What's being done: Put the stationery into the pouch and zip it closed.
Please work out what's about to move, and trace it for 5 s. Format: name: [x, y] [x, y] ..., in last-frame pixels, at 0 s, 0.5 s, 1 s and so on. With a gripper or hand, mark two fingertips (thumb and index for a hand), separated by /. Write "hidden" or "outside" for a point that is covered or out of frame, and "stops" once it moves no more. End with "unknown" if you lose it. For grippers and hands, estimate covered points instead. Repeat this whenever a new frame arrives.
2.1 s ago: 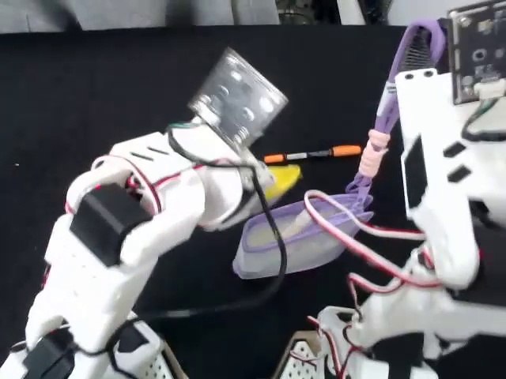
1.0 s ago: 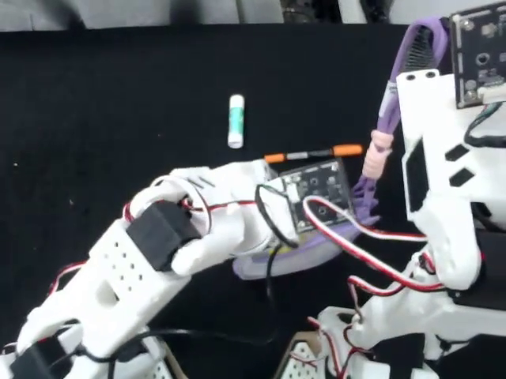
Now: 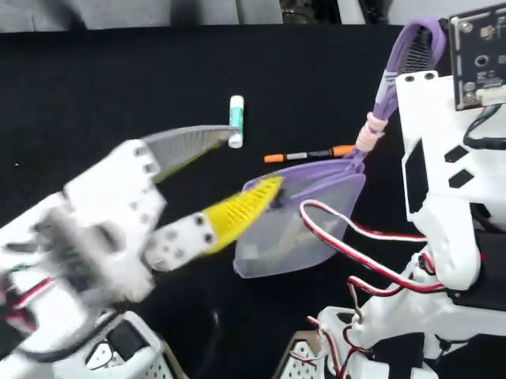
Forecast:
purple mesh zipper pouch: [299, 217] [302, 231] [304, 246] [304, 245] [304, 245] [304, 245] [306, 253] [307, 258] stops
orange and black marker: [313, 154] [313, 154] [313, 154] [313, 154] [313, 154] [310, 155] [325, 144] [327, 74] [297, 37] [311, 94] [313, 135]
left gripper: [240, 130]/[283, 178] [243, 122]/[278, 151] [247, 114]/[274, 125] [277, 152]/[299, 174] [285, 149]/[303, 173] [289, 154]/[301, 172] [298, 149]/[307, 163] [295, 93]/[306, 105] [267, 65]/[279, 75] [263, 126]/[276, 140] [270, 177]/[285, 192]
right gripper: [423, 28]/[442, 20] [424, 38]/[443, 28] [425, 47]/[444, 36] stops

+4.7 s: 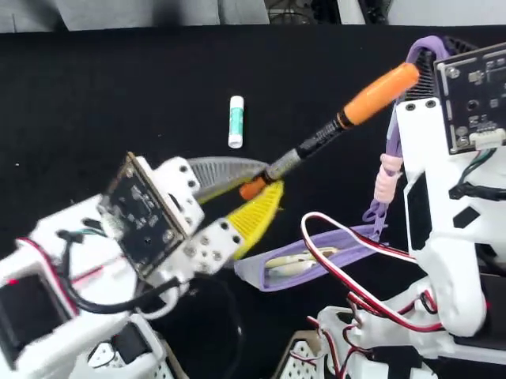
orange and black marker: [330, 130] [301, 138] [356, 225] [347, 219] [332, 232] [291, 270] [286, 273] stops
left gripper: [270, 165]/[283, 182] [271, 185]/[287, 199] [313, 247]/[328, 265] [313, 230]/[329, 248] [304, 220]/[328, 250] [284, 201]/[313, 232] [106, 96]/[153, 96] [172, 107]/[214, 108] [209, 132]/[243, 134] [218, 139]/[250, 139] [222, 136]/[255, 134]

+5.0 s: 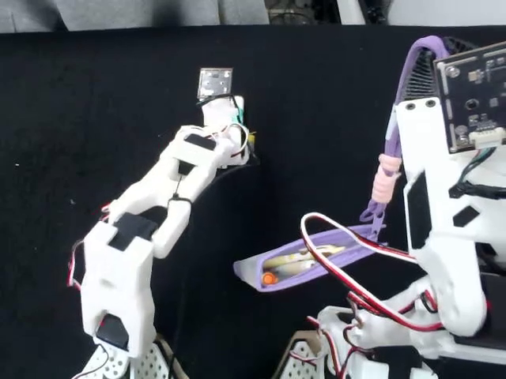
white and green glue stick: [236, 122] hidden hidden [242, 117] [239, 117] [239, 117] hidden [232, 112] stops
left gripper: [222, 136]/[255, 134] [231, 133]/[251, 133] [232, 133]/[250, 133] [232, 134]/[251, 133] [249, 128]/[279, 124] [247, 126]/[278, 123] [238, 126]/[255, 126] [223, 123]/[238, 123] [142, 91]/[170, 83] [144, 73]/[175, 58] [177, 83]/[205, 68]
right gripper: [425, 48]/[444, 36] [425, 48]/[444, 36] [425, 48]/[444, 36] [425, 48]/[444, 36] [418, 48]/[435, 35] [384, 55]/[402, 41] stops

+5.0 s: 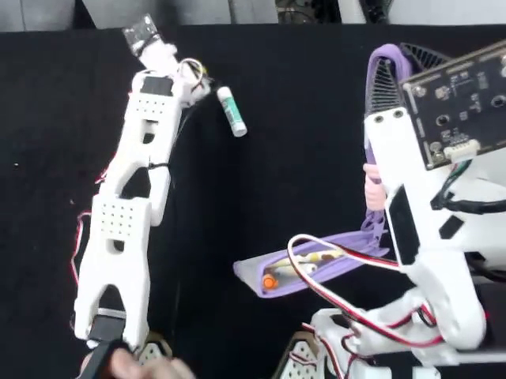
left gripper: [177, 83]/[205, 68] [194, 87]/[220, 75] [182, 84]/[208, 74] [167, 79]/[193, 69] [160, 82]/[185, 73] [166, 96]/[190, 92] [172, 111]/[195, 111] [198, 115]/[218, 116] [206, 112]/[224, 103] [191, 108]/[209, 96] [186, 94]/[208, 80]
right gripper: [382, 58]/[399, 43] [380, 58]/[397, 43] [380, 58]/[397, 43] [380, 58]/[397, 43] [380, 58]/[397, 43] [381, 57]/[397, 42] [381, 57]/[398, 42] [391, 61]/[410, 46] [428, 72]/[451, 58] stops
human hand: [87, 362]/[119, 355] [134, 344]/[164, 347] [116, 354]/[150, 356] [94, 365]/[131, 367] [81, 371]/[120, 373] outside outside outside outside outside [101, 349]/[131, 355]

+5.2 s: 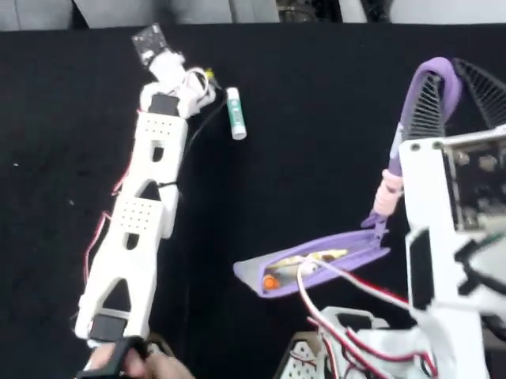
purple mesh zipper pouch: [308, 264] [308, 264] [309, 265] [309, 264] [308, 263] [308, 261] [304, 257] [300, 252] [300, 258] [297, 278] [292, 284]
orange and black marker: [286, 277] [286, 277] [286, 277] [286, 277] [286, 276] [285, 276] [281, 273] [277, 270] [276, 273] [272, 286] [269, 289]
left gripper: [187, 87]/[212, 71] [222, 104]/[251, 102] [255, 123]/[279, 123] [261, 130]/[280, 130] [258, 105]/[281, 105] [255, 73]/[285, 73] [259, 109]/[292, 119] [264, 144]/[299, 166] [214, 173]/[272, 244] [171, 153]/[227, 197] [190, 175]/[239, 220]
right gripper: [430, 73]/[455, 58] [429, 73]/[453, 58] [433, 73]/[458, 57] [430, 73]/[454, 57] [419, 73]/[442, 58] [408, 74]/[430, 58] [366, 89]/[384, 70] [325, 104]/[338, 83] [306, 118]/[319, 95] [274, 145]/[287, 121] [257, 160]/[268, 135]

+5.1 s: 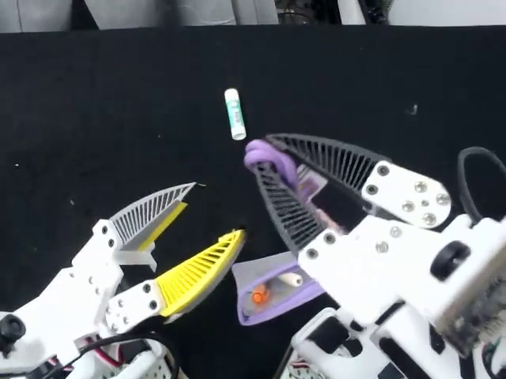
purple mesh zipper pouch: [291, 284] [284, 293] [276, 300] [265, 299] [245, 299] [225, 300] [215, 298] [210, 293] [201, 280] [182, 259] [155, 249]
orange and black marker: [269, 290] [264, 299] [259, 305] [246, 303] [226, 306] [206, 310] hidden hidden [202, 287] [198, 279] [179, 273]
left gripper: [196, 182]/[244, 231] [201, 169]/[242, 222] [208, 150]/[245, 201] [212, 111]/[255, 136] [175, 83]/[207, 99] [137, 54]/[158, 62] [98, 37]/[112, 39] [66, 32]/[78, 33] [22, 31]/[29, 32] outside outside
right gripper: [255, 162]/[266, 137] [240, 185]/[248, 158] [228, 202]/[233, 174] [237, 201]/[251, 171] [287, 215]/[346, 158] [337, 230]/[441, 144] [326, 129]/[437, 63] [288, 47]/[370, 21] [254, 64]/[309, 51] [233, 96]/[273, 83] [226, 112]/[258, 100]

